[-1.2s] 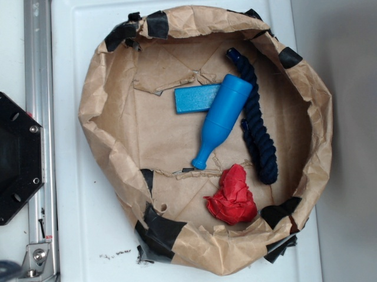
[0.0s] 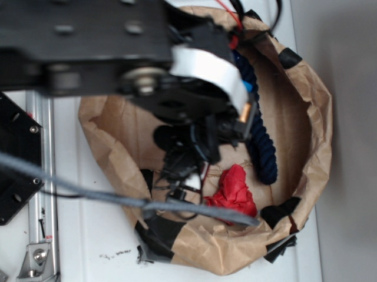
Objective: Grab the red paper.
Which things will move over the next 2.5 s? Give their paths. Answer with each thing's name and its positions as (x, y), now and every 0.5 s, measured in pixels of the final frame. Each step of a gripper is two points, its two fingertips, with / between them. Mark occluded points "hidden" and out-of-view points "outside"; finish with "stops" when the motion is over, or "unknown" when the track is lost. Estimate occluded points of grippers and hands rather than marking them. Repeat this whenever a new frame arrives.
dark blue rope: (254, 122) (254, 122) (259, 122) (264, 123) (265, 125) (267, 126)
black robot gripper: (174, 115)/(227, 129) (194, 159)/(245, 175) (207, 191)/(246, 205) (218, 171)/(247, 181) (220, 128)/(251, 139) (221, 94)/(253, 105)

